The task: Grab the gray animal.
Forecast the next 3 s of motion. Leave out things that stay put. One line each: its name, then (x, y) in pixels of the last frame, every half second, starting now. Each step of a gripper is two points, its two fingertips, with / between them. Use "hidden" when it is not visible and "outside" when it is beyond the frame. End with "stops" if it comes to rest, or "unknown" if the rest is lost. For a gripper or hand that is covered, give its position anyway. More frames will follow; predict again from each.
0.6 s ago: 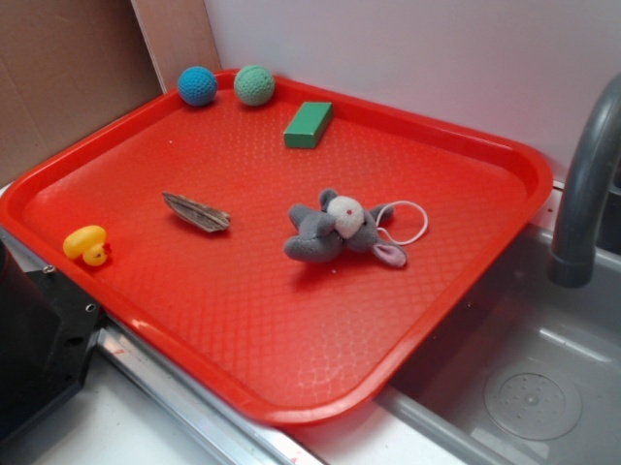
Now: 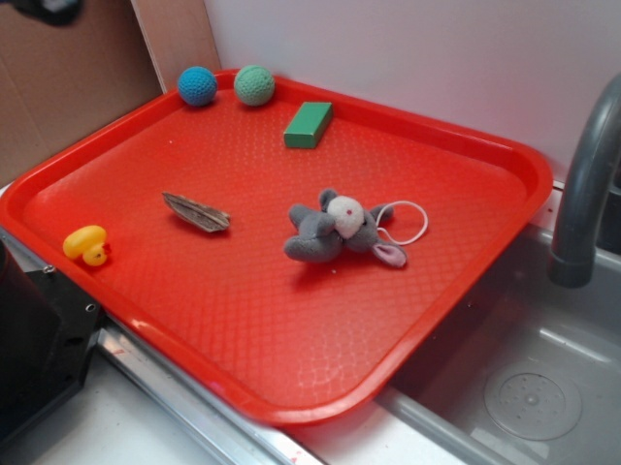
gray plush bunny: (341, 232) (341, 232) (341, 232) (341, 232) (343, 232) (349, 238) (327, 232)
robot's right gripper: (44, 20)/(85, 39) (217, 131)/(247, 171) (221, 132)/(251, 172) (308, 173)/(334, 219) (349, 209)/(366, 259) (380, 234)/(398, 284) (364, 232)/(378, 266)

